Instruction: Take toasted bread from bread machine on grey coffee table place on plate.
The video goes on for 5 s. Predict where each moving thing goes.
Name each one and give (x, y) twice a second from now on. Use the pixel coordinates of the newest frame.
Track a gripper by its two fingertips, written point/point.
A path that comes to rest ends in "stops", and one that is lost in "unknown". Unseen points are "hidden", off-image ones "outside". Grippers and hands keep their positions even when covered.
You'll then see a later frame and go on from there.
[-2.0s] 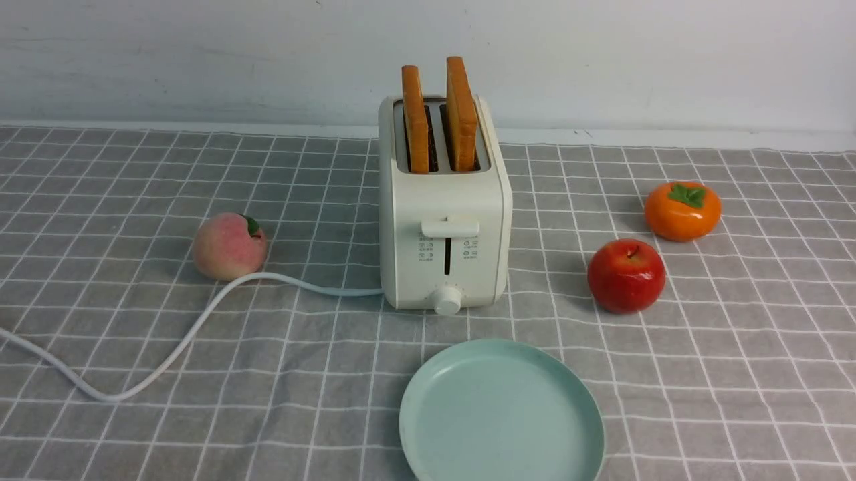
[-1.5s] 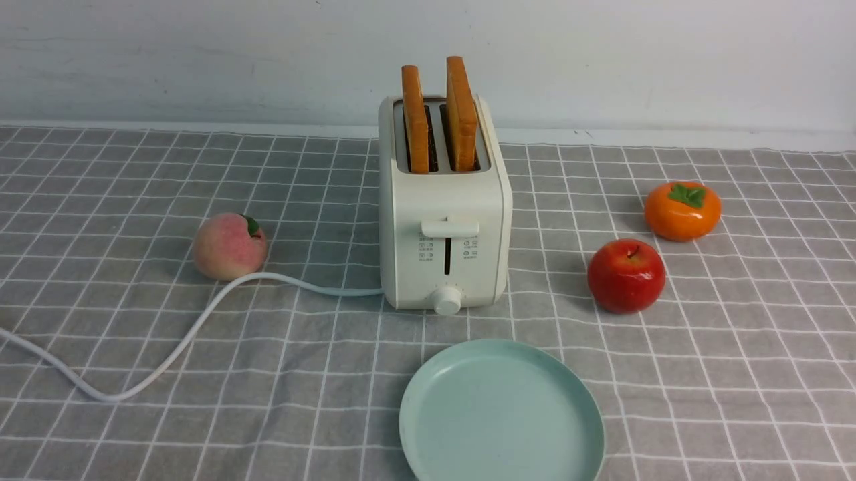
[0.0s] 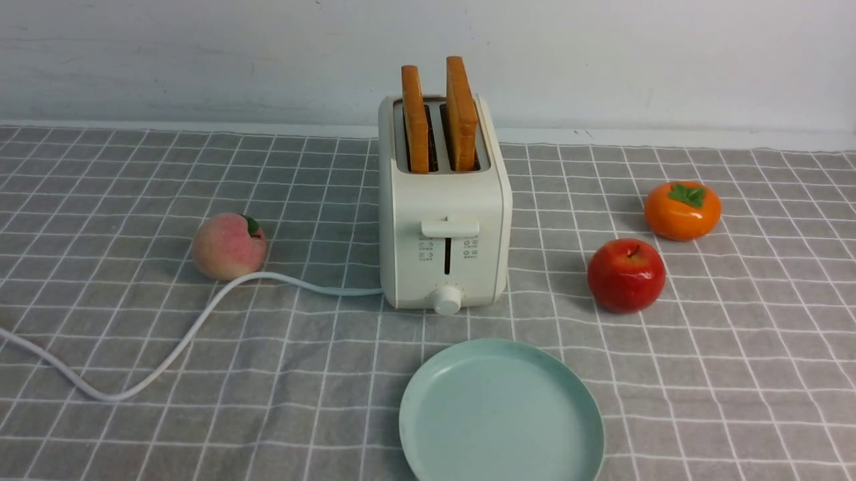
toast slice: (461, 116) (461, 116) (461, 116) (461, 116) (461, 116) (461, 116) (461, 116) (548, 67) (640, 15) (605, 252) (475, 391)
robot's left gripper: outside outside (103, 254)/(134, 233) (263, 358)/(288, 389) (124, 232)/(164, 228) (107, 237)/(148, 233) (96, 254)/(138, 249) (93, 259)/(135, 255) (94, 261)/(136, 257) (109, 269)/(150, 263) (135, 285)/(175, 278)
robot's right gripper: outside outside outside (749, 274)/(779, 274) (534, 117)/(569, 119) (437, 80)/(488, 84) (428, 141)/(473, 127) (465, 89)/(477, 85) outside (636, 211)/(651, 207) (478, 327)/(491, 328)

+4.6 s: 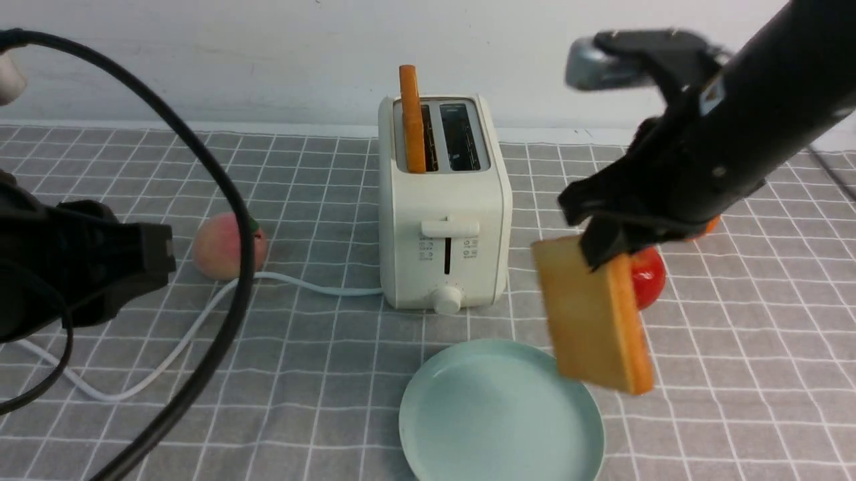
toast slice: (591, 314) (480, 394) (506, 408) (504, 424) (504, 424) (504, 424) (504, 424) (504, 424) (502, 423) (496, 422) (491, 421)
toast slice: (415, 120) (415, 120) (415, 120) (415, 120) (415, 120) (415, 120) (413, 119) (308, 61) (304, 117) (412, 273) (499, 399)
robot's left gripper: (118, 273)/(159, 267) (135, 285)/(175, 278) (139, 281)/(178, 273) (217, 216)/(253, 213) (305, 108)/(339, 108) (382, 108)/(428, 110) (393, 123)/(428, 126) outside (412, 208)/(423, 209) (510, 354)/(520, 353) (412, 359)/(456, 360)
robot's right gripper: (585, 254)/(599, 251) (474, 339)/(487, 340) (506, 341)/(556, 330) (638, 266)/(697, 241) (728, 252)/(777, 233) (785, 364)/(832, 338) (802, 356)/(849, 330) (814, 350)/outside (819, 348)/outside (812, 356)/outside (798, 382)/(844, 355)

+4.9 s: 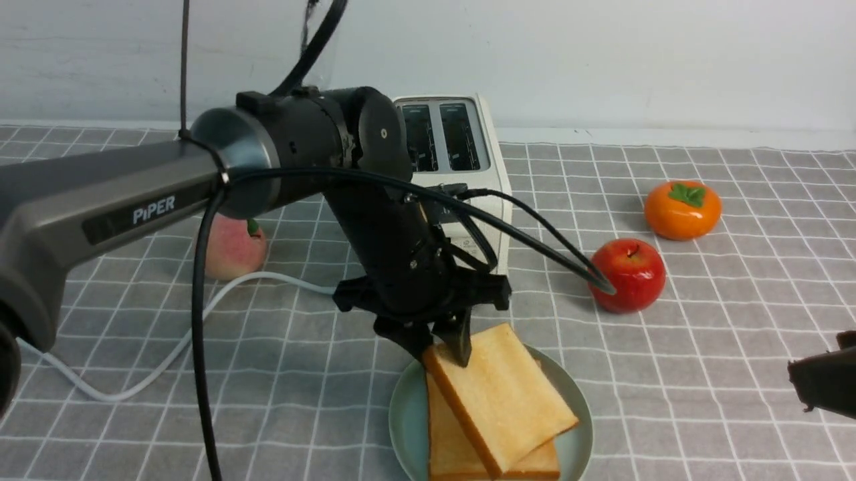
robot's left gripper: (438, 359)/(468, 359) (343, 335)/(410, 345) (343, 269)/(347, 269) outside outside outside outside (36, 417)/(38, 417) outside outside outside
robot's right gripper: (799, 382)/(846, 355) (798, 359)/(828, 341) (831, 330)/(831, 330) (844, 430)/(844, 430) (814, 464)/(815, 463) stops

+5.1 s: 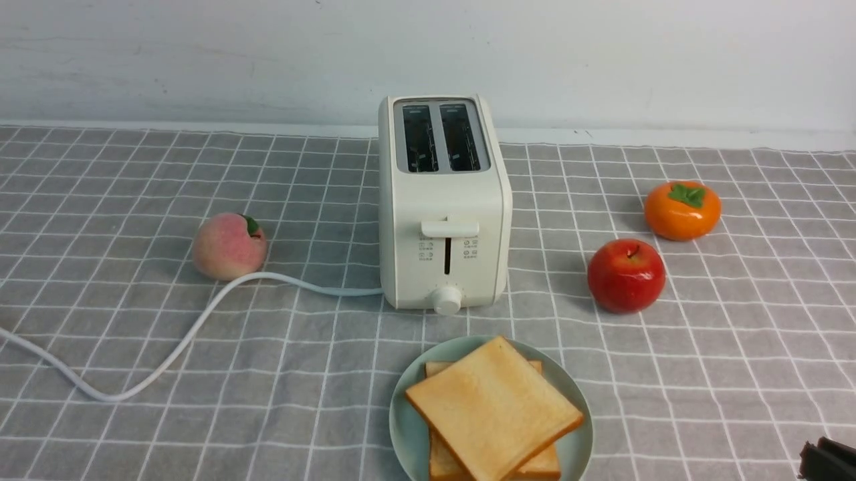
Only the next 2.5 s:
robot's right gripper: (808, 464)/(819, 459) (816, 460)/(829, 454) outside outside outside outside

